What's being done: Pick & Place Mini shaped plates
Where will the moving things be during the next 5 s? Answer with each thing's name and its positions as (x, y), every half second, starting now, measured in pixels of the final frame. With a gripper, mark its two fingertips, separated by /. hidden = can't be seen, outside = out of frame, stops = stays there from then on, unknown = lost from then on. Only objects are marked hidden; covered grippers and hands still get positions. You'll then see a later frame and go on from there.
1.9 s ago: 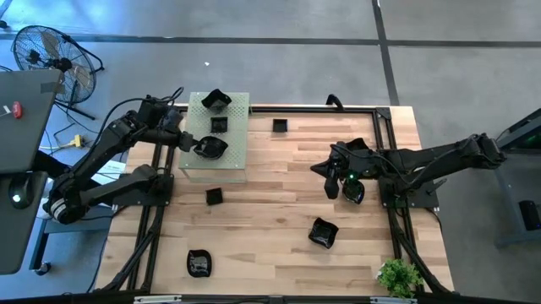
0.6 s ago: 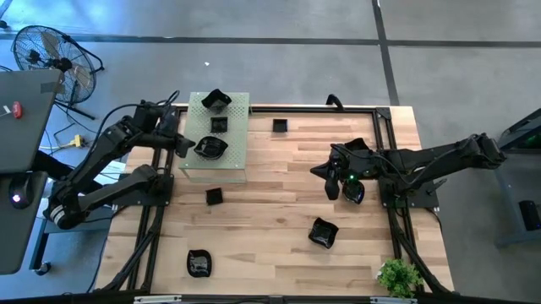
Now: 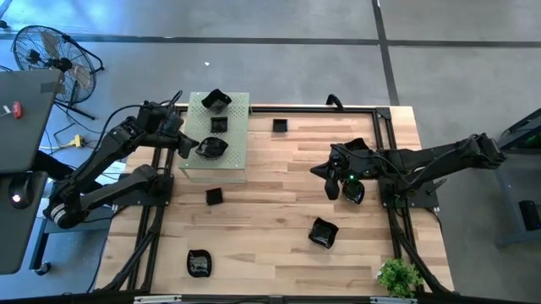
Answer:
robot's left gripper: (199, 144)/(199, 144) (201, 136)/(201, 136) (211, 135)/(211, 135) (234, 147)/(234, 147) stops
robot's right gripper: (310, 171)/(310, 171) (310, 171)/(310, 171) (315, 171)/(315, 171) (332, 168)/(334, 166) (330, 193)/(333, 189) (328, 223)/(330, 216) (333, 208)/(339, 204) (342, 198)/(348, 193) (349, 192)/(355, 188) (351, 193)/(352, 193) (325, 190)/(325, 190)

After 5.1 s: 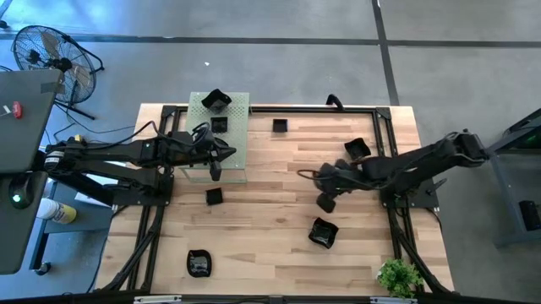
black oval mini plate: hidden hidden (278, 188) (277, 189) (278, 190) (278, 190) (278, 182) (274, 165) (271, 162) (272, 164) (262, 161)
robot's left gripper: (236, 150)/(236, 150) (236, 150)/(236, 150) (236, 150)/(236, 150) (236, 150)/(236, 151) (236, 150)/(236, 150) (236, 150)/(236, 150) (237, 157)/(238, 158) (253, 155)/(255, 160) (259, 153)/(262, 158) (263, 155)/(264, 156) (262, 153)/(262, 153)
robot's right gripper: (319, 189)/(319, 189) (286, 198)/(286, 198) (285, 195)/(287, 188) (288, 186)/(292, 182) (288, 186)/(291, 183) (289, 186)/(289, 186) (289, 176)/(289, 176) (287, 156)/(287, 156) (285, 154)/(285, 153) (285, 155)/(285, 154) (283, 158)/(285, 153)

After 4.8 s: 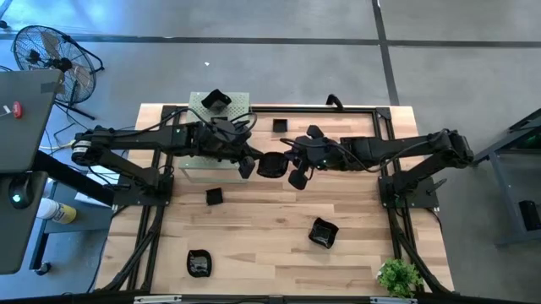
black oval mini plate: (272, 165) (246, 155) (219, 145) (209, 142) (209, 143) (210, 145) stops
robot's left gripper: (263, 155)/(263, 155) (248, 140)/(248, 140) (210, 127)/(210, 127) (205, 127)/(205, 127) (205, 132)/(205, 132) (205, 131)/(206, 132) (204, 129)/(205, 131) (208, 148)/(208, 148) (208, 179)/(208, 179) (203, 193)/(203, 193) (201, 199)/(205, 198)

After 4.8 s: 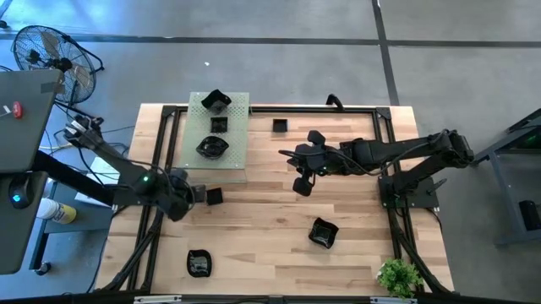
small black square dish: (215, 197) (215, 197) (215, 197) (216, 198) (225, 207) (231, 193) (225, 153) (218, 125) stops
robot's left gripper: (199, 197)/(201, 197) (201, 197)/(205, 196) (204, 198)/(207, 197) (206, 199)/(208, 199) (213, 208)/(213, 208) (224, 193)/(224, 193) (216, 135)/(216, 135) (212, 128)/(212, 128) (210, 123)/(210, 123) stops

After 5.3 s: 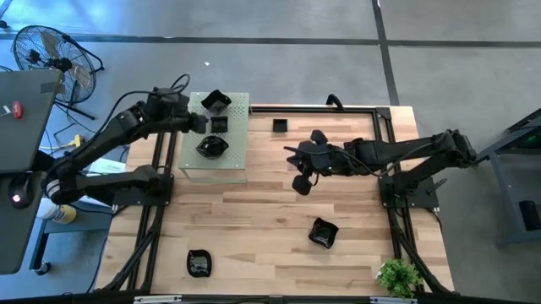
black flared square mini bowl: (358, 149) (358, 149) (357, 149) (357, 149) (351, 149) (325, 147) (299, 145) (286, 147) (277, 150) (266, 148) (246, 125)
robot's left gripper: (208, 121)/(208, 121) (235, 143)/(235, 143) (238, 154)/(238, 154) (237, 154)/(237, 154) (237, 153)/(237, 153) (238, 152)/(238, 153) (250, 142)/(253, 146) (256, 142)/(260, 147) (259, 145)/(261, 148) (259, 143)/(259, 143) (234, 119)/(234, 119)
robot's right gripper: (287, 160)/(287, 160) (325, 137)/(325, 137) (358, 154)/(360, 155) (360, 155)/(366, 158) (362, 155)/(363, 155) (346, 141)/(346, 141) (312, 135)/(312, 135) (283, 141)/(284, 141) (279, 142)/(280, 142) (277, 143)/(278, 140) (280, 141)/(286, 132)

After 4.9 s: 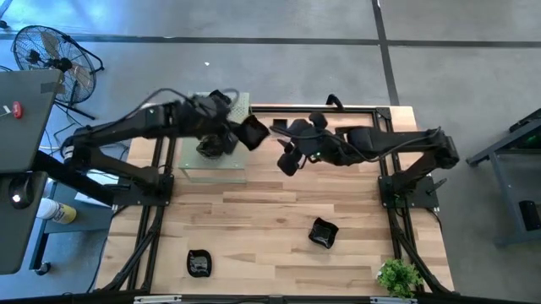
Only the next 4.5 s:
black flared square mini bowl: (252, 133) (224, 97) (218, 99) stops
robot's left gripper: (241, 126)/(241, 126) (212, 95)/(212, 95) (201, 92)/(201, 92) (206, 95)/(206, 95) (202, 93)/(205, 95) (214, 109)/(214, 109) (231, 154)/(231, 154) (207, 216)/(207, 216) (197, 248)/(195, 254) (196, 252)/(195, 258)
robot's right gripper: (279, 141)/(285, 133) (279, 145)/(284, 137) (278, 146)/(283, 139) (278, 147)/(283, 139) (278, 148)/(282, 141) (276, 169)/(277, 168) (307, 196)/(307, 196) stops

